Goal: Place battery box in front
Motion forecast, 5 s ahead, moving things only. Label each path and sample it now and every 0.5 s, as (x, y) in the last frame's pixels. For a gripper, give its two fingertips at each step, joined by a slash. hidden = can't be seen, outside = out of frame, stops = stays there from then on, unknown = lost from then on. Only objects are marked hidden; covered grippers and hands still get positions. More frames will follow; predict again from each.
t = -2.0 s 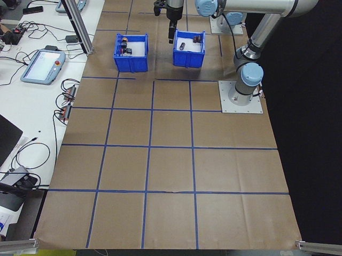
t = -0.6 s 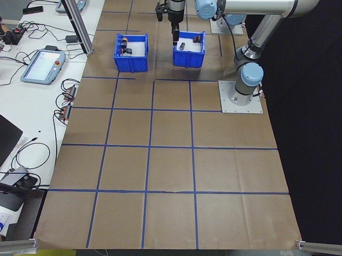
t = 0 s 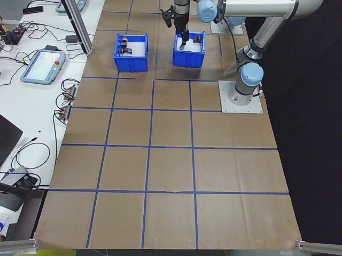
blue bin with red and yellow buttons: (131, 53) (131, 53) (131, 53) (131, 53) (131, 53) (131, 53) (131, 53) (128, 47) (124, 39) (124, 30) (130, 19)
blue bin with small dark parts: (189, 49) (189, 49) (189, 49) (189, 49) (189, 49) (189, 49) (189, 49) (187, 48) (184, 46) (177, 46) (162, 50)
robot's left gripper: (183, 45)/(178, 35) (194, 39)/(184, 32) (206, 36)/(193, 35) (206, 38)/(193, 38) (206, 43)/(193, 42) (205, 47)/(193, 46) (201, 50)/(196, 50) (197, 49)/(197, 49) (196, 45)/(196, 45) (192, 46)/(192, 46) (178, 53)/(178, 53)
robot's right gripper: (178, 2)/outside (180, 4)/outside (166, 6)/(156, 1) (156, 14)/(144, 12) (153, 32)/(139, 31) (153, 43)/(140, 44) (152, 49)/(144, 50) (146, 51)/(145, 51) (142, 44)/(142, 44) (135, 24)/(135, 24) (137, 4)/(136, 4)

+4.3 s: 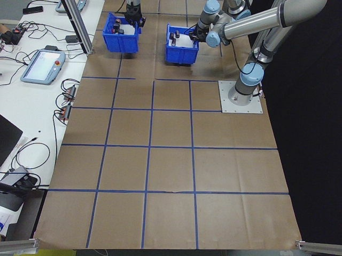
blue bin with red and yellow buttons: (122, 34) (128, 23) (134, 12) (140, 2) (152, 2) (162, 2) hidden hidden (174, 16) (178, 25) (180, 34)
blue bin with small dark parts: (182, 45) (167, 49) (152, 52) (138, 55) (134, 49) (131, 44) (132, 46) stops
robot's left gripper: (194, 44)/(194, 44) (183, 50)/(183, 50) (166, 56)/(166, 56) (153, 53)/(153, 53) (145, 45)/(145, 45) (152, 42)/(140, 40) (155, 35)/(142, 34) (158, 31)/(144, 27) (157, 38)/(149, 27) (151, 40)/(153, 29) (152, 39)/(155, 29)
robot's right gripper: (137, 31)/(137, 31) (135, 10)/(134, 10) outside outside outside outside outside (181, 3)/(180, 3) (186, 10)/(186, 10) (192, 20)/(191, 20) (193, 34)/(192, 34)

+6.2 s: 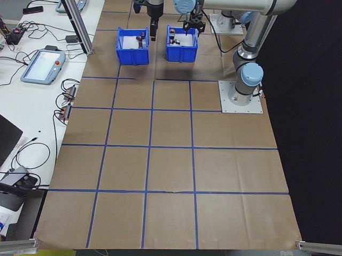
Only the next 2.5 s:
robot's right gripper: (199, 37)/(186, 36) (190, 25)/(178, 22) (177, 11)/(169, 5) (171, 2)/outside outside outside

